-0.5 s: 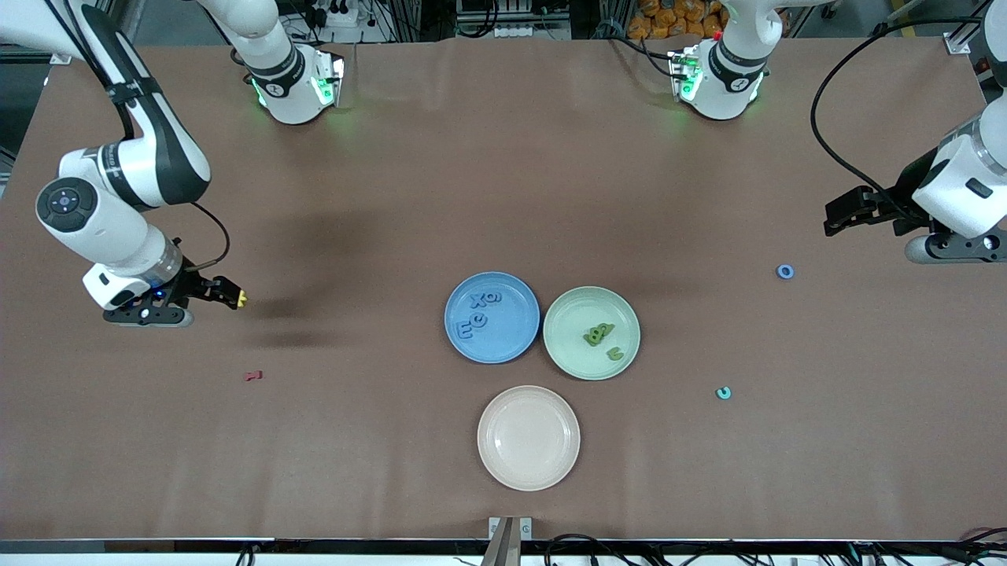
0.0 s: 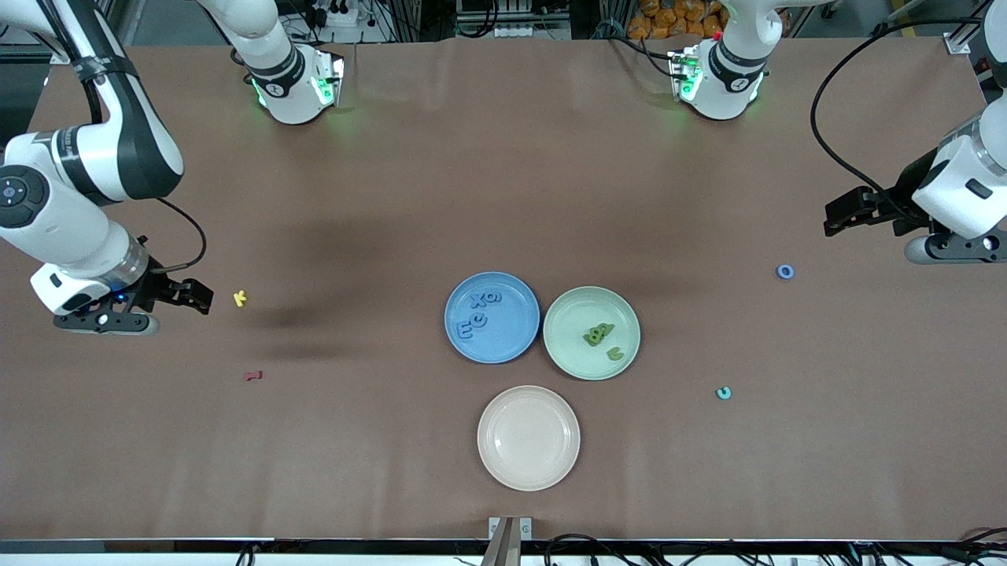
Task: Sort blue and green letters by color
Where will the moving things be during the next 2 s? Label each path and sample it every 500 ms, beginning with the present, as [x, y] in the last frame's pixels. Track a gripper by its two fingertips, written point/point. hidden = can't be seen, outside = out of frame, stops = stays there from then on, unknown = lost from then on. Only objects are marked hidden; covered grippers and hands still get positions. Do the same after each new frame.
robot's right gripper: [155, 308]/[206, 310] [160, 310]/[212, 310] [150, 306]/[202, 308] [108, 285]/[164, 284] [60, 249]/[123, 249]

